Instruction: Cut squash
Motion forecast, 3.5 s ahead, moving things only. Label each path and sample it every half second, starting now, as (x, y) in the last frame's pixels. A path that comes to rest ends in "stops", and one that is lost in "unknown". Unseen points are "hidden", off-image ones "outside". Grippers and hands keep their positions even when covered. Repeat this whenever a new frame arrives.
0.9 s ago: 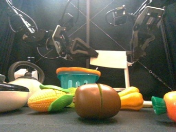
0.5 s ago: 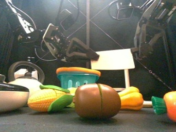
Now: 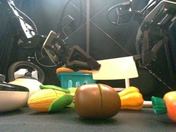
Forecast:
toy cleaver with cream blade: (118, 68) (119, 72) (120, 74) (120, 76) (122, 81) (123, 85) (124, 89) (124, 93)
yellow toy squash: (130, 99) (130, 99) (130, 99) (130, 99) (130, 99) (131, 99) (131, 99) (137, 101)
robot's left gripper: (86, 60) (87, 65) (88, 67) (88, 70) (88, 74) (89, 79) (89, 83) (89, 85)
robot's right gripper: (149, 51) (151, 56) (153, 58) (153, 60) (153, 63) (154, 67) (153, 71) (150, 73)

